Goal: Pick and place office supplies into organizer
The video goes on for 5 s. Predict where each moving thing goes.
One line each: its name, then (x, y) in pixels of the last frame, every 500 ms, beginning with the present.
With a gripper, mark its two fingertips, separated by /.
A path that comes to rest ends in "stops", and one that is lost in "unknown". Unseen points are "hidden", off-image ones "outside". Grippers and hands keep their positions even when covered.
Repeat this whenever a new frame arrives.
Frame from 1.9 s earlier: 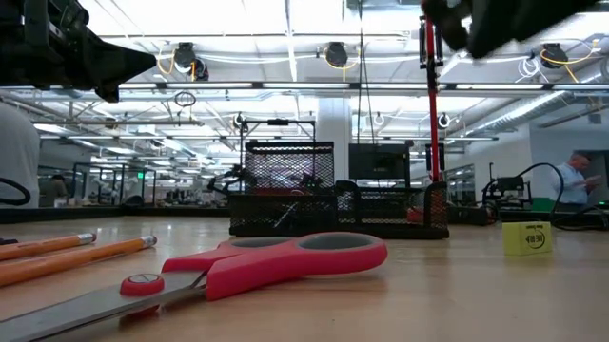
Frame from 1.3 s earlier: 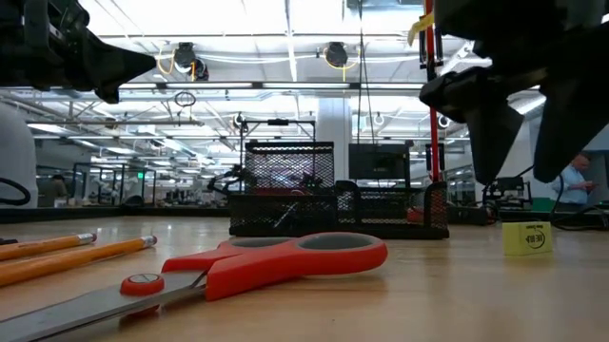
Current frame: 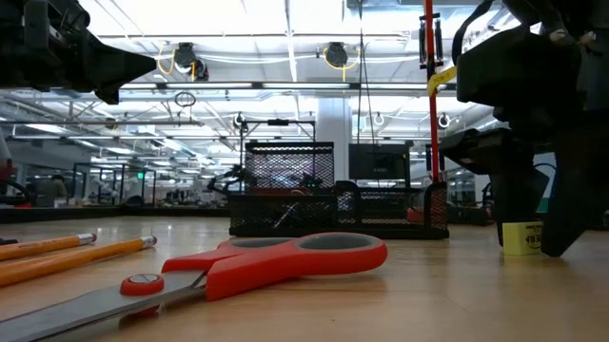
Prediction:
small yellow box: (526, 237) (498, 195) (392, 27) (336, 86) (280, 145) (266, 155) (294, 187) (296, 192) (284, 204) (280, 218) (280, 218)
robot's right gripper: (538, 238)/(504, 236) (487, 190)/(479, 191) (384, 19)/(380, 22) (313, 38)/(312, 39) (269, 146)/(269, 146) (269, 162)/(270, 163) (289, 181)/(290, 180) (288, 182)/(292, 181) (278, 149)/(284, 150) (301, 12)/(301, 20) (369, 10)/(369, 11)

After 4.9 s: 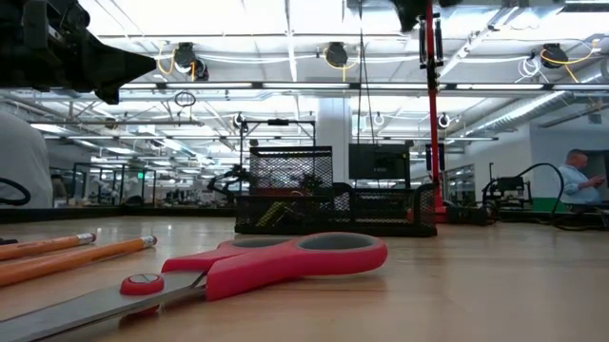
robot's left gripper: (156, 64)/(155, 62) (156, 68)/(155, 67) (158, 71)/(157, 70) (158, 71)/(157, 70) (157, 80)/(156, 79) (154, 54)/(153, 53) (122, 26)/(118, 23) outside outside (132, 108)/(136, 104) (155, 170)/(161, 168)
robot's right gripper: outside (414, 18)/(414, 18) (441, 39)/(441, 39) (458, 27)/(458, 27) (490, 15)/(490, 15) (517, 23)/(517, 23) (514, 18)/(514, 18) (491, 21)/(491, 21) (486, 28)/(486, 28) stops

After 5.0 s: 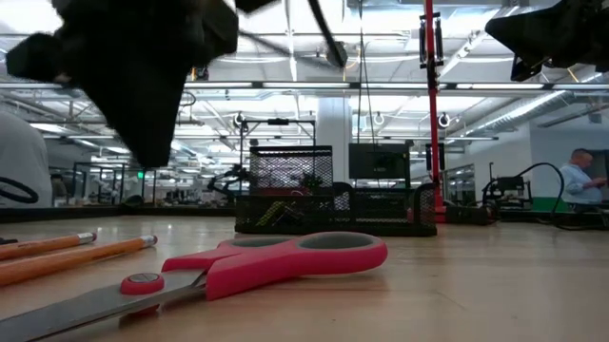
orange pencil: (72, 258) (72, 258) (72, 258) (72, 258) (73, 258) (79, 256) (88, 253) (100, 256) stops
robot's left gripper: (155, 170)/(161, 168) (134, 206)/(170, 202) (123, 219)/(166, 216) (109, 259)/(153, 267) (100, 281)/(134, 293) (105, 286)/(116, 291) (155, 262)/(163, 266) (222, 223)/(231, 225) (178, 190)/(187, 190) (180, 211)/(190, 212) (167, 220)/(194, 227)

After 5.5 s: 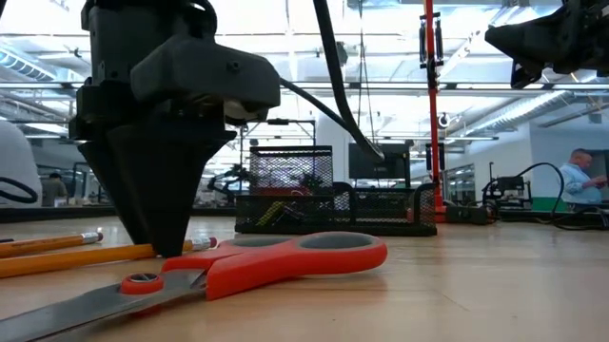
orange pencil: (100, 256) (98, 252) (114, 248) (165, 207) (257, 111) (338, 36) (352, 58) (331, 103) (315, 142) (312, 154) (309, 167)
orange pencil: (50, 244) (59, 243) (74, 242) stops
robot's left gripper: (148, 267)/(167, 278) (172, 269)/(173, 269) (202, 256)/(204, 257) (266, 211)/(269, 212) (360, 95)/(363, 95) (382, 4)/(385, 4) (398, 25)/(400, 23) (359, 75)/(360, 74) (339, 104)/(340, 103) (331, 111)/(334, 108) (323, 45)/(328, 38)

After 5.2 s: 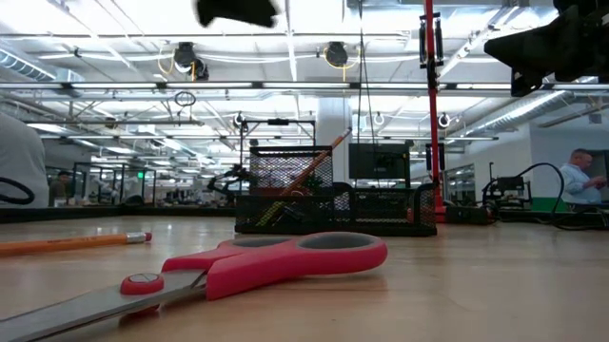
orange pencil: (74, 242) (74, 242) (74, 242) (73, 242) (73, 241) (86, 235) (146, 191) (249, 103) (312, 74) (311, 132) (299, 152)
robot's left gripper: (276, 26)/(279, 17) (158, 148)/(166, 143) (96, 228)/(110, 231) (79, 273)/(89, 283) (95, 274)/(96, 276) (136, 259)/(137, 259) (233, 181)/(234, 181) (325, 40)/(327, 39) (358, 22)/(360, 21) (338, 92)/(339, 92) (322, 122)/(323, 121)

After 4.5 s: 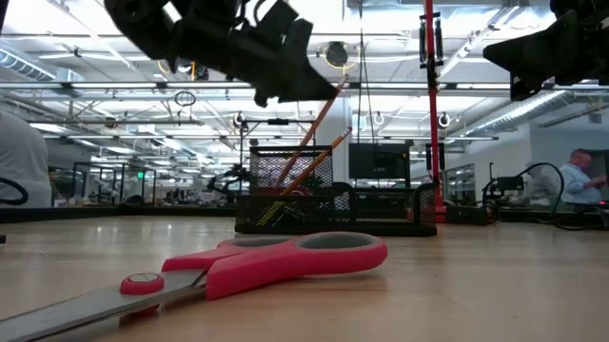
orange pencil: (311, 132) (299, 152) (305, 161) (311, 165) stops
robot's left gripper: (338, 92)/(339, 92) (322, 122)/(323, 121) (321, 125)/(325, 122) (303, 50)/(306, 37) (100, 104)/(86, 76) outside outside outside outside outside outside

